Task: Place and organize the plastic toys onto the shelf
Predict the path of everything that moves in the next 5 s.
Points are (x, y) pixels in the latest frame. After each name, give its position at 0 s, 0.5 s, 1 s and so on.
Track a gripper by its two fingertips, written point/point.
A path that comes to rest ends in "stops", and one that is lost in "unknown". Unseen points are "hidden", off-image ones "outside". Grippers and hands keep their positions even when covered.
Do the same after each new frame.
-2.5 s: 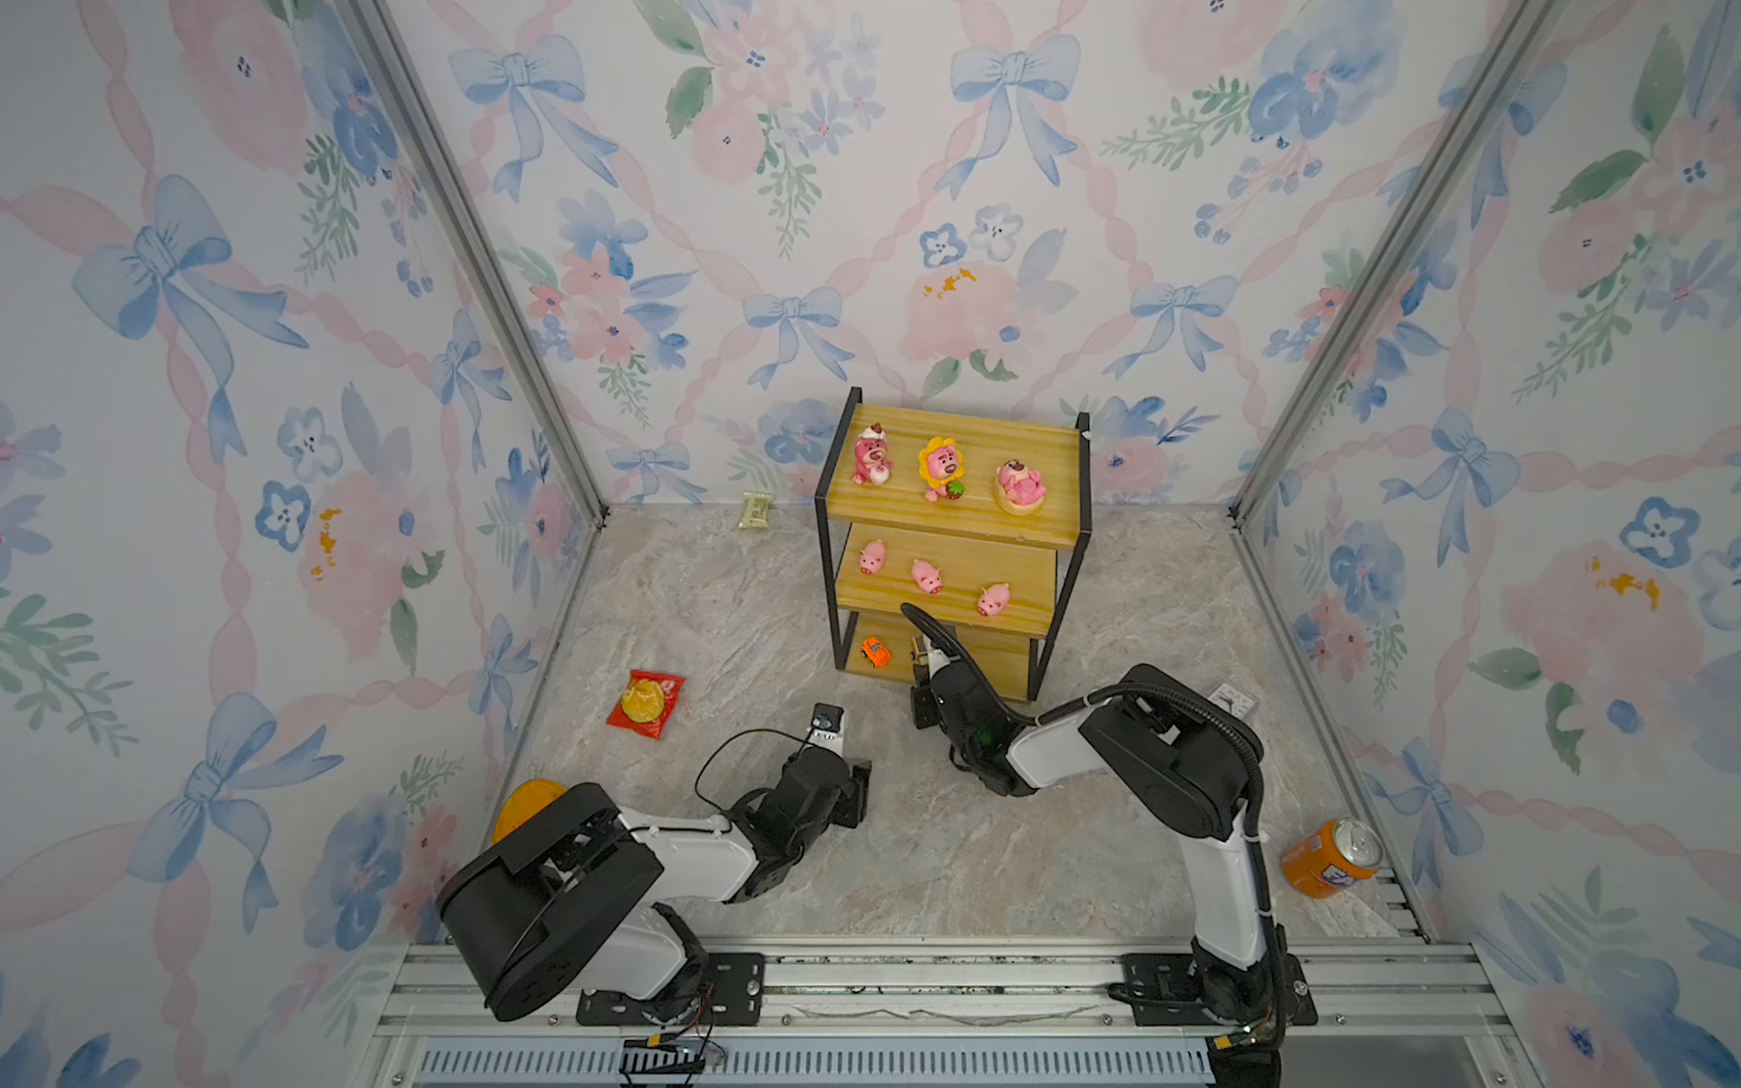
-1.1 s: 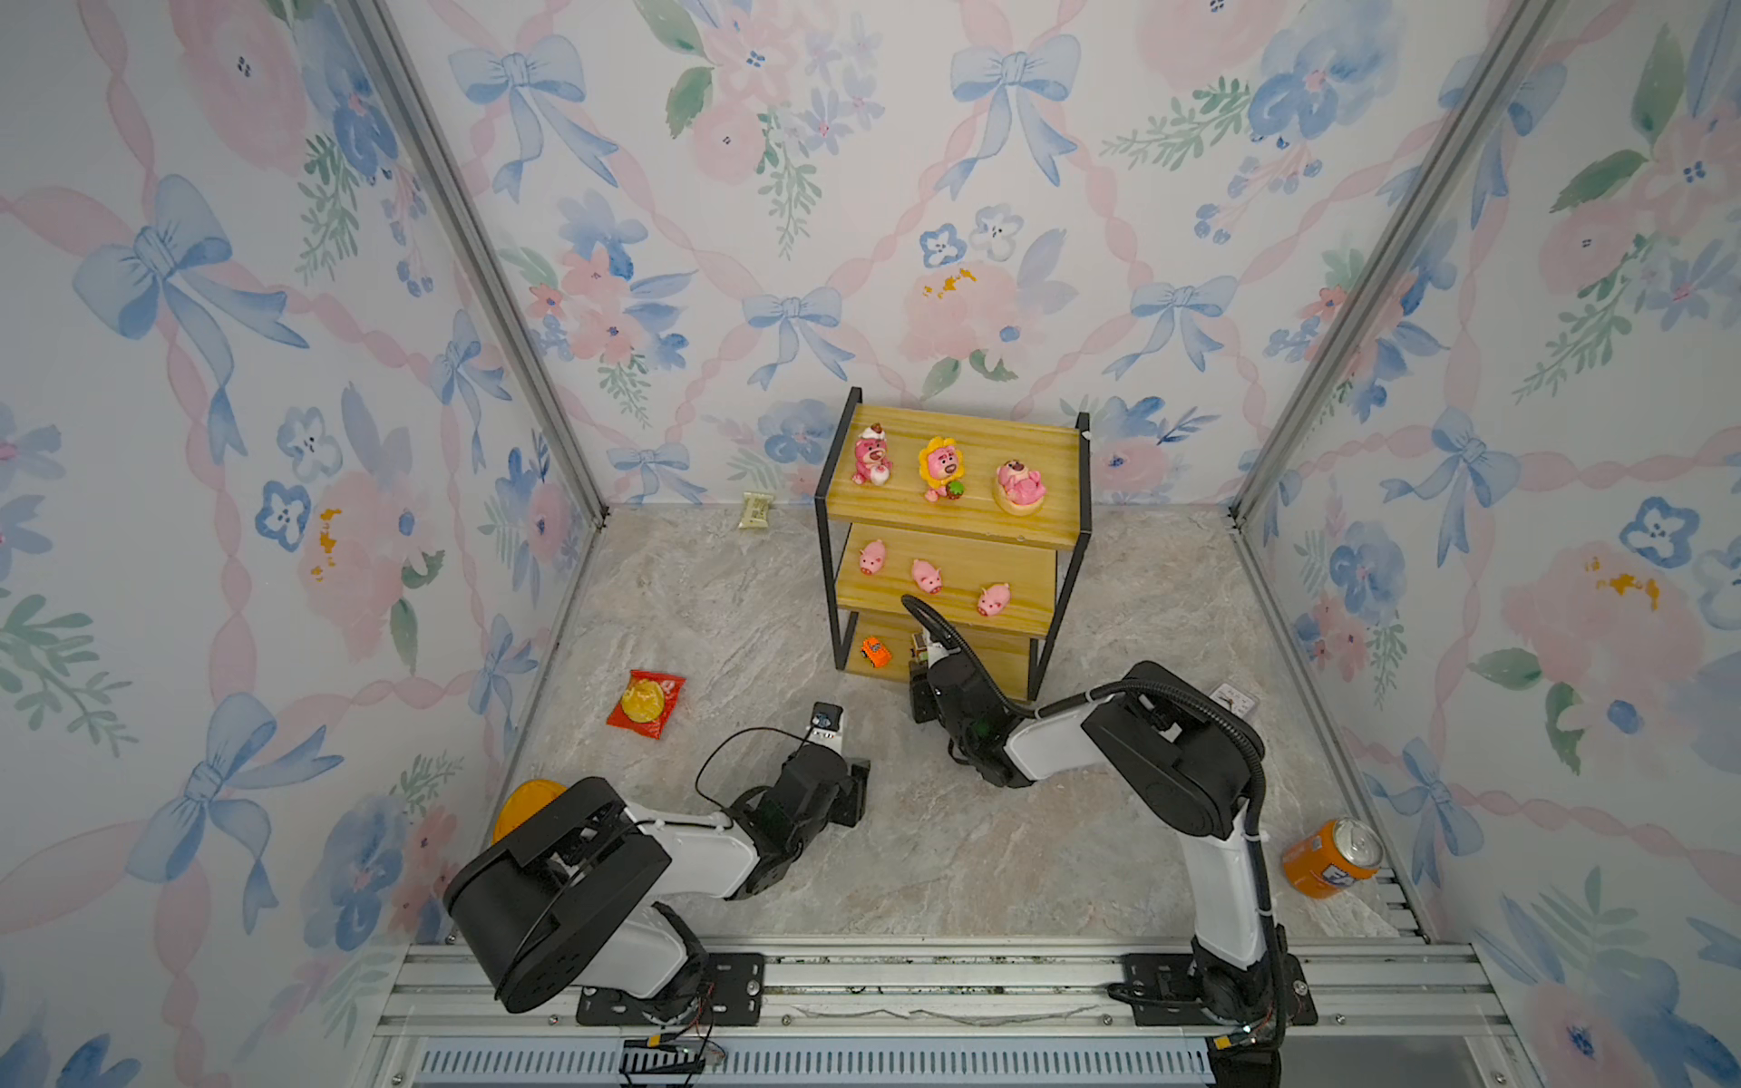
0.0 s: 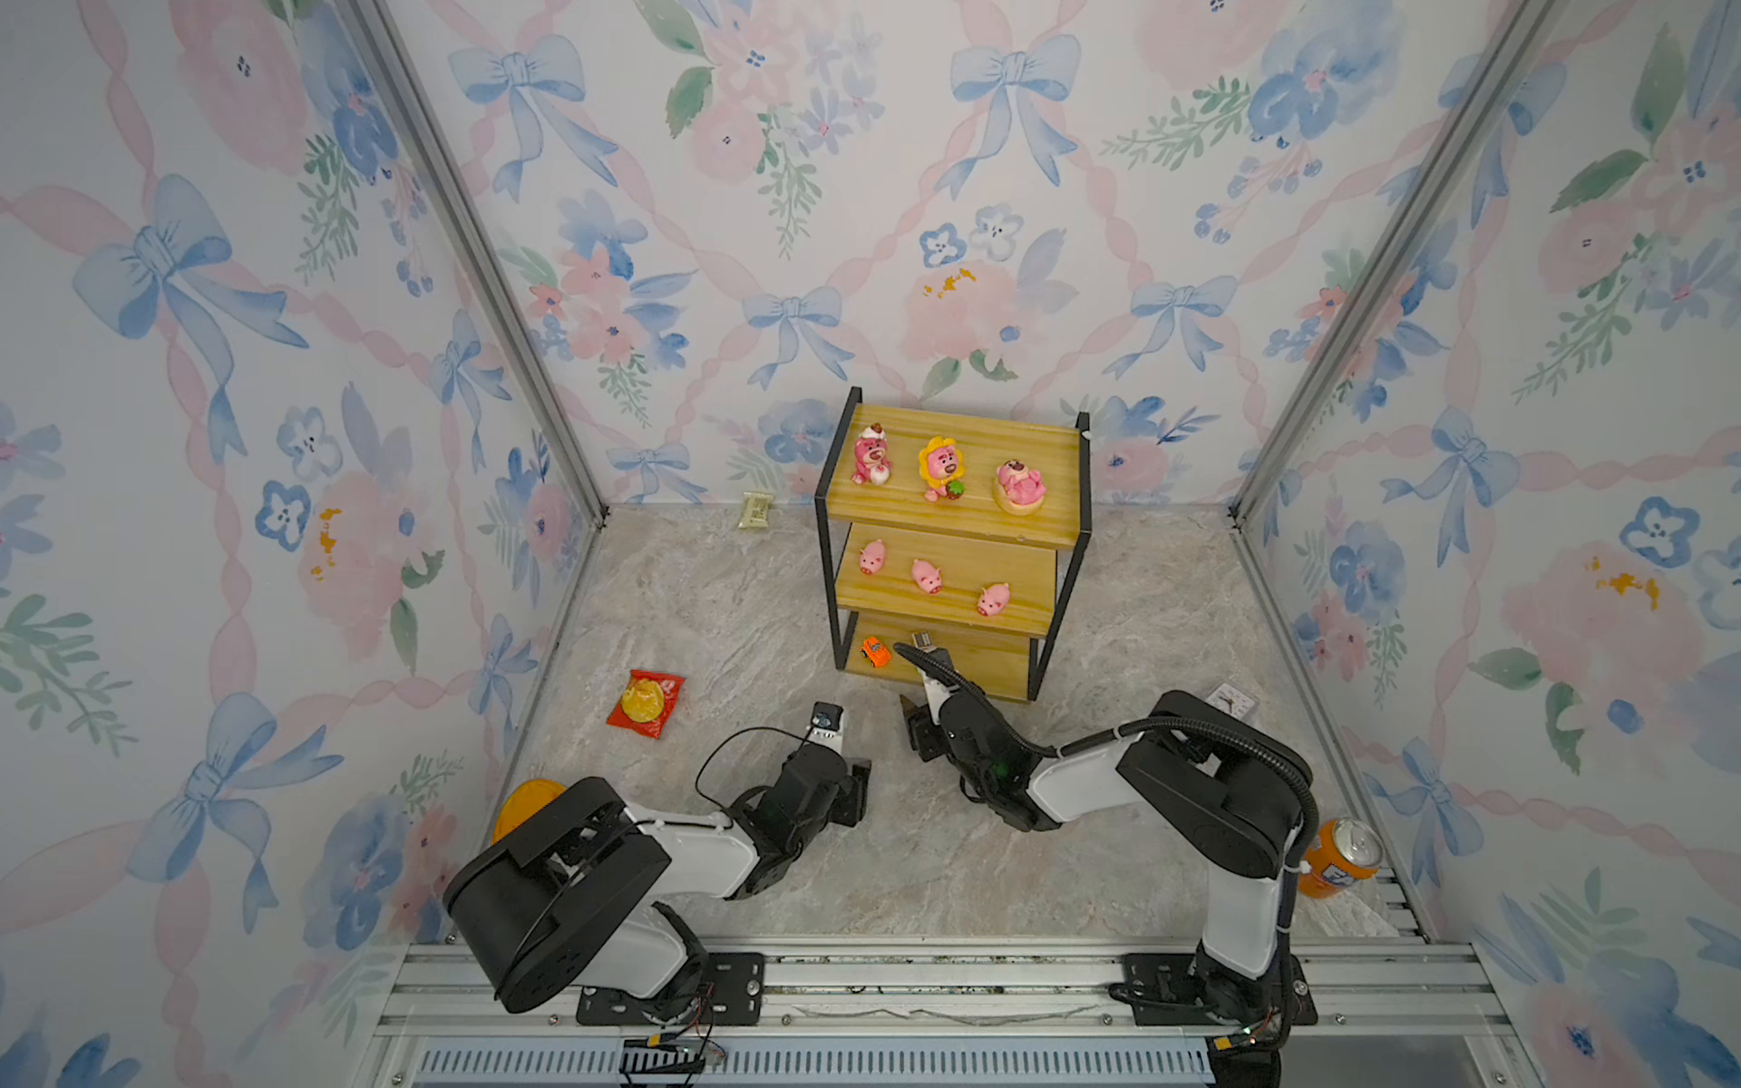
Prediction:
pink and green toy truck: hidden hidden (996, 753) (996, 753) (995, 752) (994, 750) (993, 748) (993, 748) (993, 747) (990, 738) (982, 719)
robot's right gripper: (901, 699)/(938, 682) (955, 714)/(987, 695) (989, 772)/(1017, 754) (988, 777)/(1016, 760) (990, 774)/(1011, 760) (989, 765)/(1011, 751) (984, 759)/(1005, 745) (985, 761)/(1003, 748) (985, 760)/(1001, 750) (985, 756)/(999, 748) (980, 728)/(995, 720)

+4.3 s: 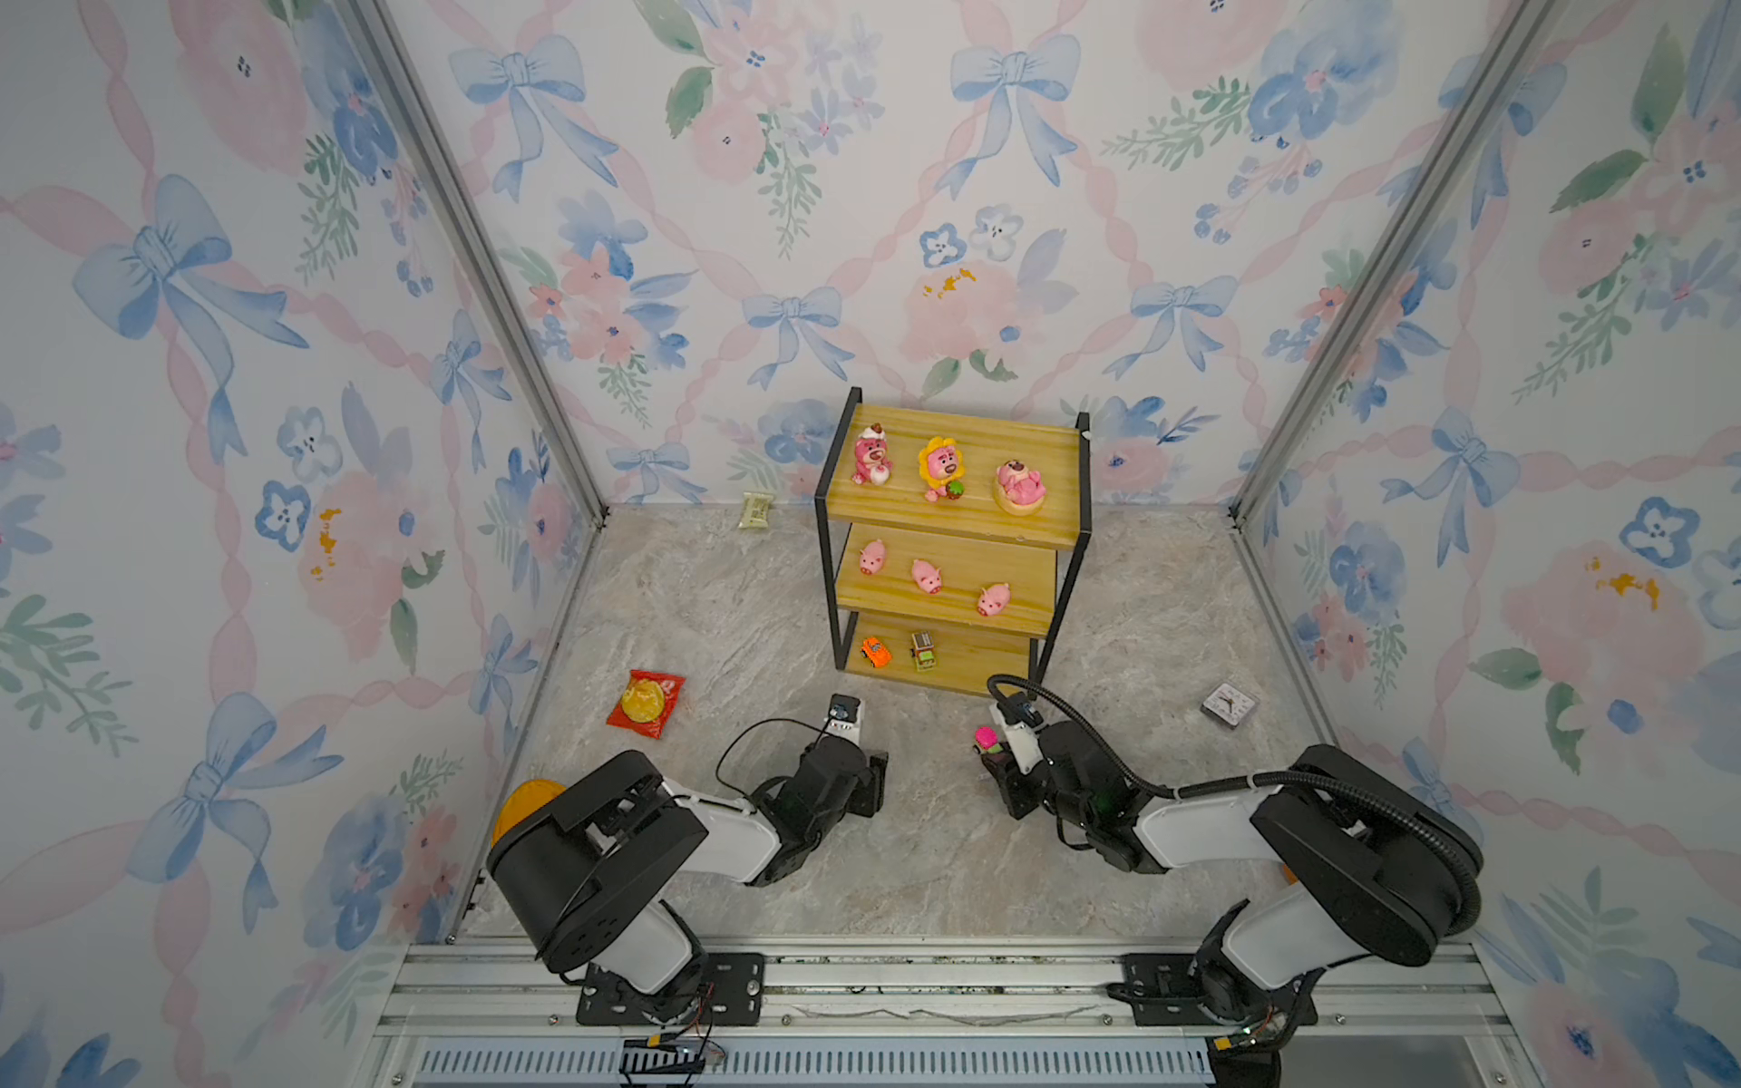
pink and green toy truck: (993, 745) (985, 727) (978, 708) (972, 695) (970, 686) (972, 682) stops
robot's right gripper: (985, 758)/(999, 749) (985, 747)/(999, 739) (970, 715)/(985, 707) (960, 700)/(976, 692) (964, 697)/(979, 690) (966, 691)/(981, 685) stops

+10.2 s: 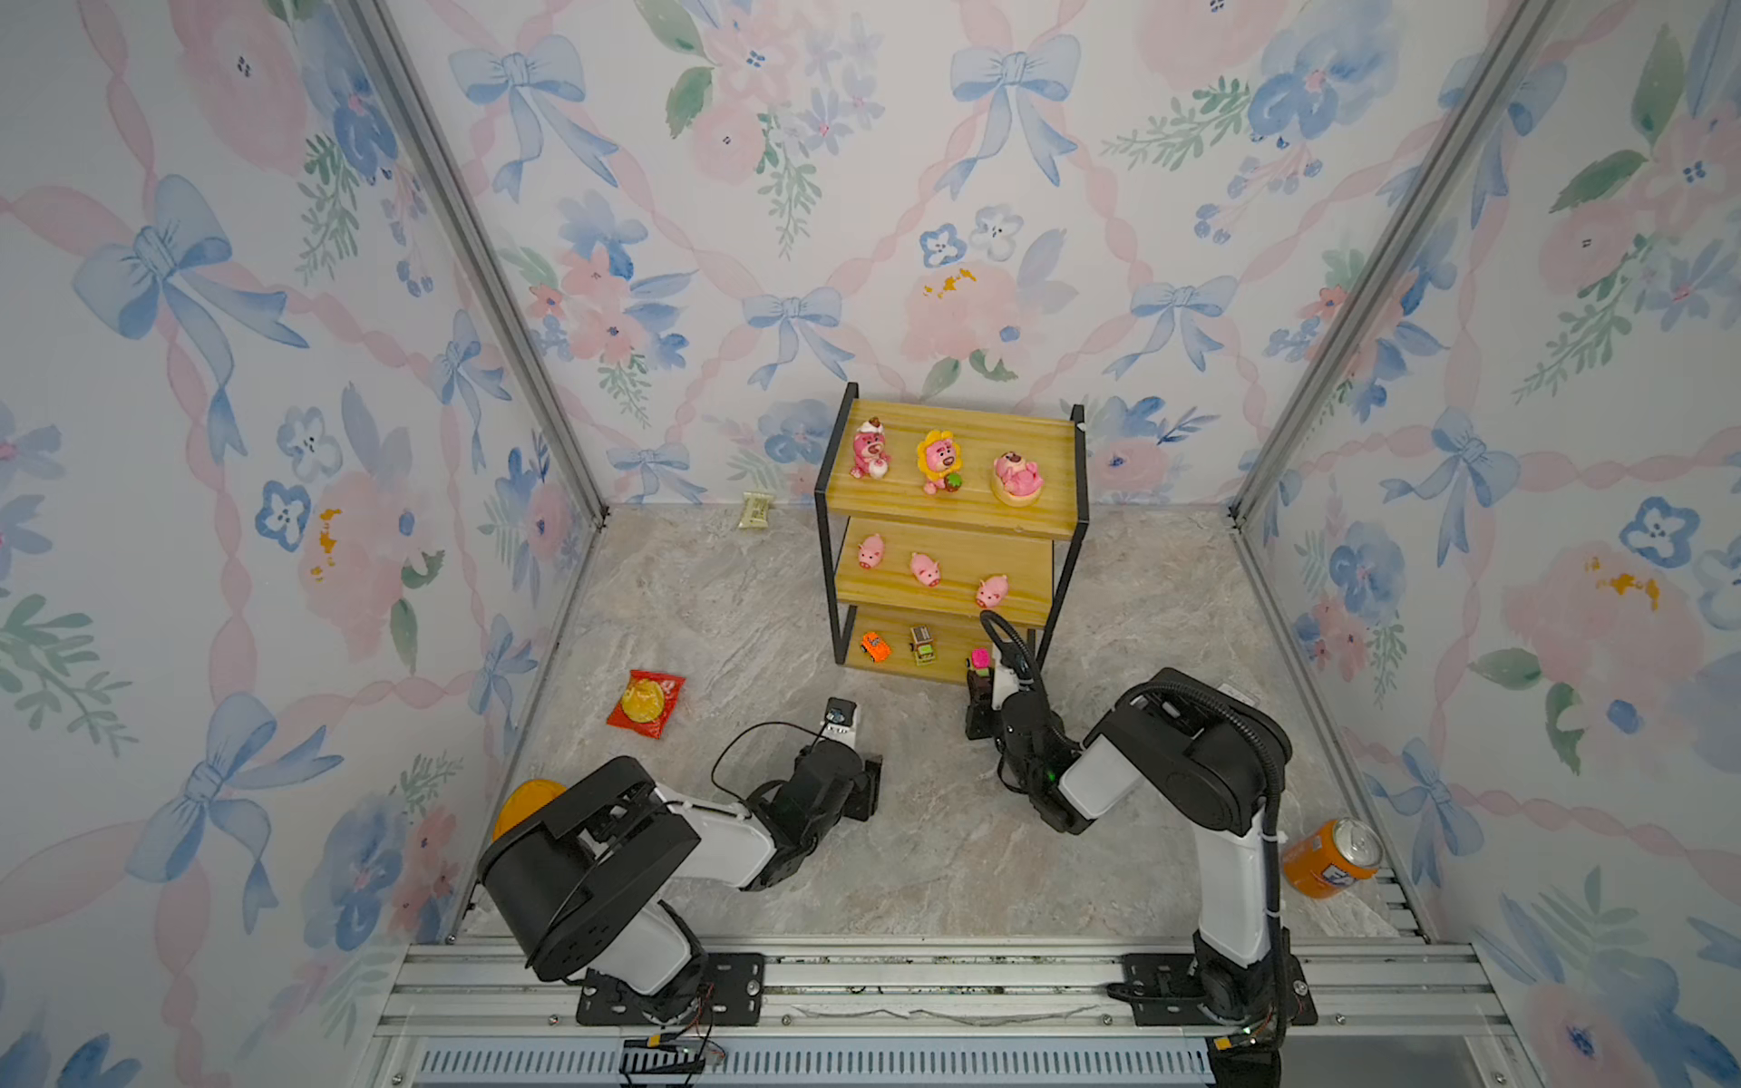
robot's left gripper: (840, 752)/(880, 762) (841, 751)/(881, 761) (843, 749)/(882, 760) (843, 749)/(882, 759) (843, 749)/(882, 759) (843, 749)/(882, 759) (843, 749)/(882, 759) (842, 749)/(882, 760) (843, 741)/(886, 753) (816, 692)/(867, 704) (762, 660)/(831, 674)
robot's right gripper: (970, 674)/(986, 672) (966, 664)/(982, 662) (967, 660)/(983, 658) (965, 659)/(981, 657) (964, 657)/(980, 655) (959, 655)/(985, 653) (958, 659)/(988, 657) (955, 675)/(989, 669) (961, 708)/(999, 694) (1095, 634)/(1153, 625) (1176, 673)/(1235, 683)

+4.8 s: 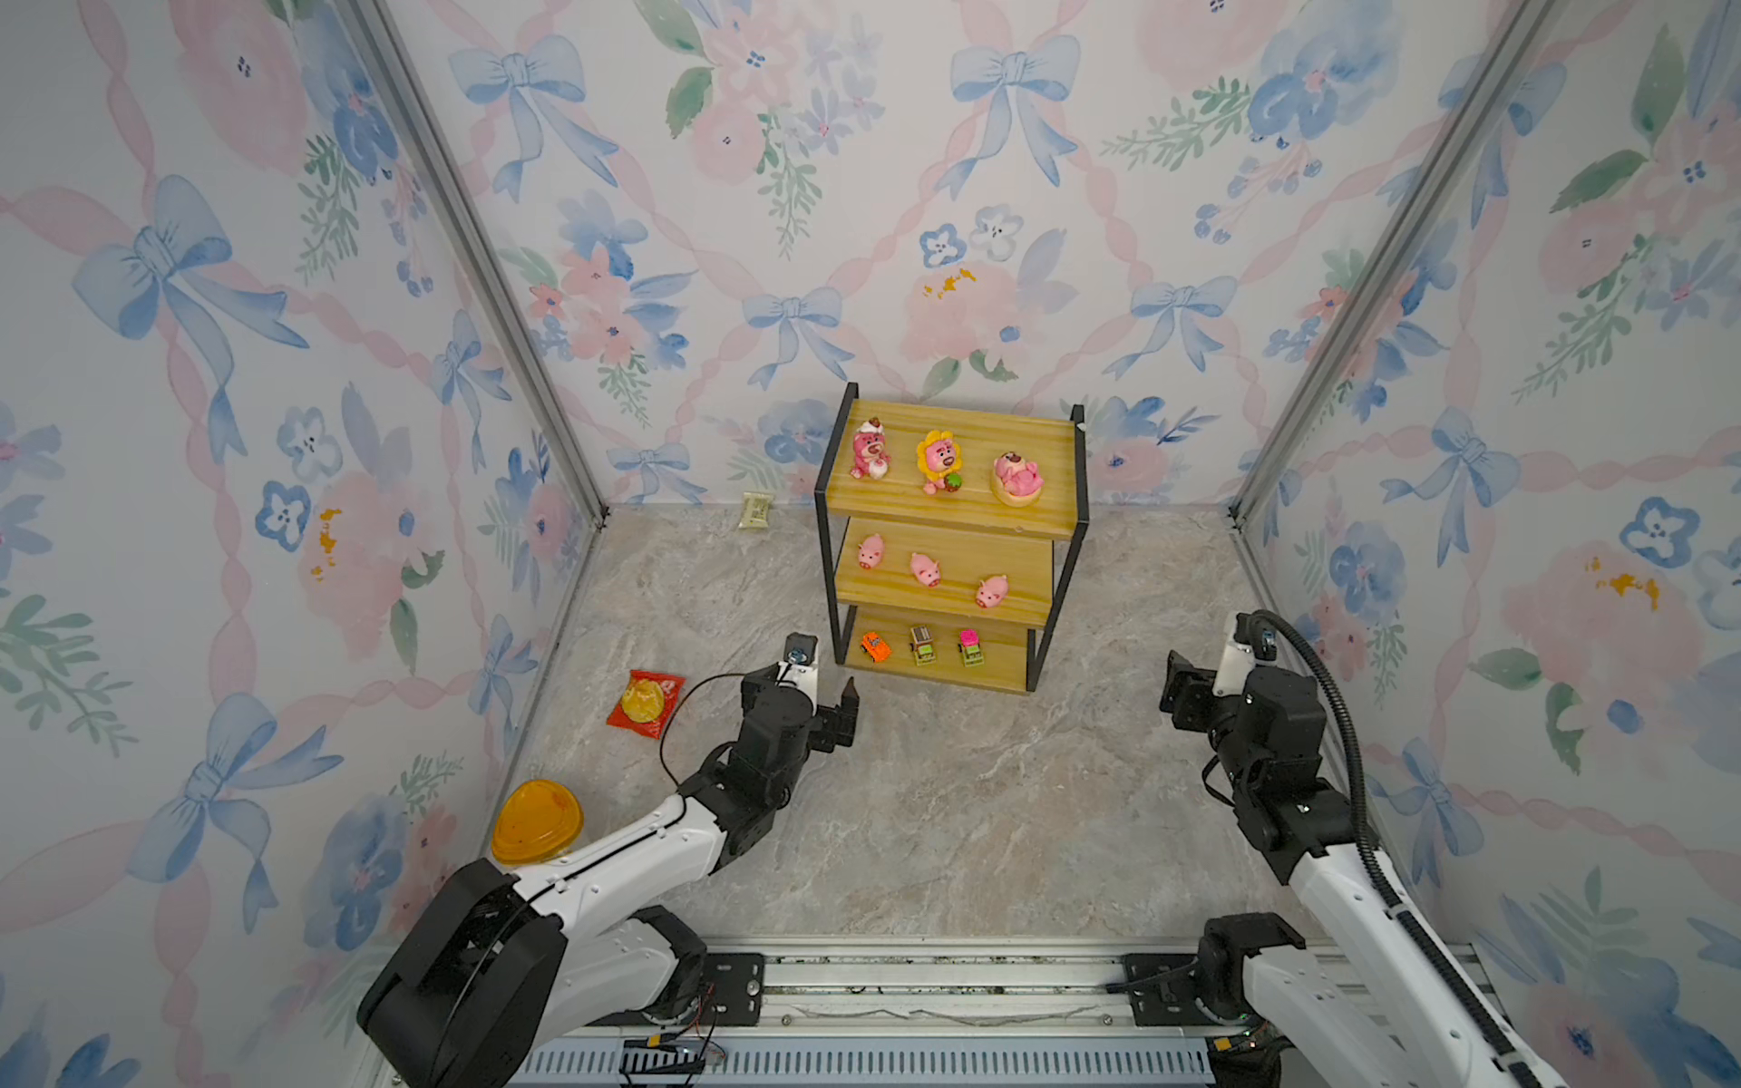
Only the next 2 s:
robot's left gripper: (782, 667)/(850, 682) (716, 651)/(786, 658) (674, 658)/(744, 661) stops
robot's right gripper: (1170, 655)/(1231, 662) (1162, 659)/(1217, 666) (1137, 662)/(1187, 666) (1122, 650)/(1177, 650) (1116, 652)/(1179, 652)

